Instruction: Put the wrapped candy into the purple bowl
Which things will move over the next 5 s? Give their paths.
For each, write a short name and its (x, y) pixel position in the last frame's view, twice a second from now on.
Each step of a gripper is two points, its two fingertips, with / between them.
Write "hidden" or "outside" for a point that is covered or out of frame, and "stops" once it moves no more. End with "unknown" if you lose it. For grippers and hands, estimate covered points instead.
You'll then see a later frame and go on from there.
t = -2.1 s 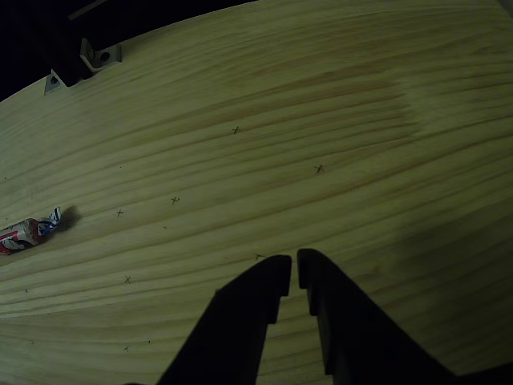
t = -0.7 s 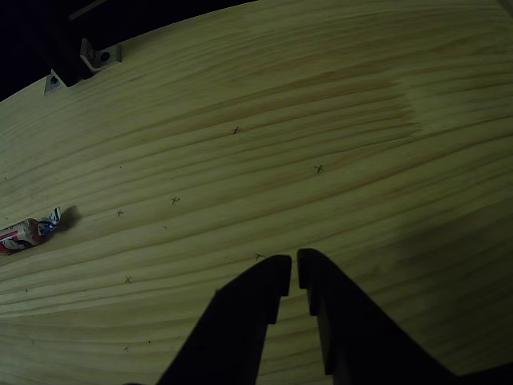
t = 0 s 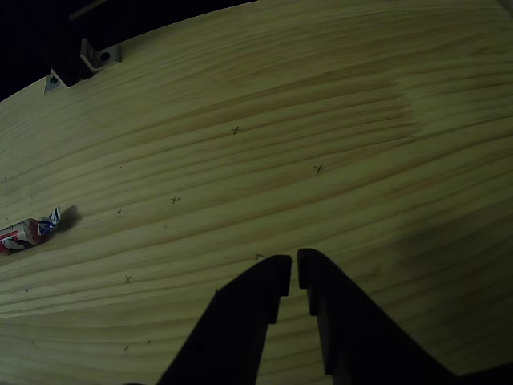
red, white and blue wrapped candy: (18, 237) (19, 235) (20, 233) (12, 240) (20, 212) (64, 132) (122, 105) (193, 159) (247, 212) (243, 211) (254, 226)
black two-finger gripper: (286, 258)/(302, 252) (286, 258)/(302, 252) (286, 258)/(302, 252) (286, 258)/(302, 252) (286, 258)/(302, 252) (286, 258)/(302, 252) (283, 258)/(302, 252) (257, 256)/(302, 252) (205, 254)/(302, 252) (197, 253)/(302, 252) (202, 253)/(302, 252)

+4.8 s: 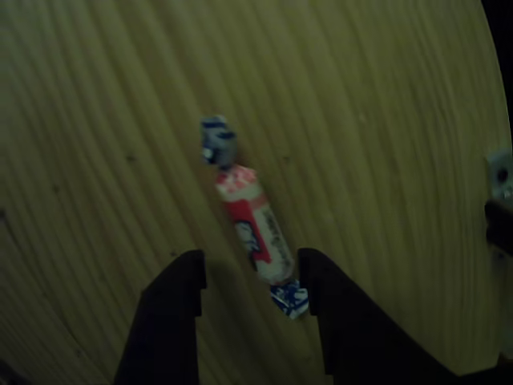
red, white and blue wrapped candy: (252, 221) (257, 235) (266, 243) (274, 248) (274, 251) (274, 252) (275, 251) (270, 254) (244, 270) (219, 287) (199, 300)
black two-finger gripper: (200, 253)/(302, 252) (206, 253)/(302, 252) (233, 253)/(302, 251) (249, 254)/(302, 252) (249, 257)/(301, 255) (249, 258)/(301, 256) (250, 258)/(302, 254) (252, 258)/(302, 253) (264, 258)/(302, 253) (275, 258)/(302, 253) (285, 258)/(301, 253)

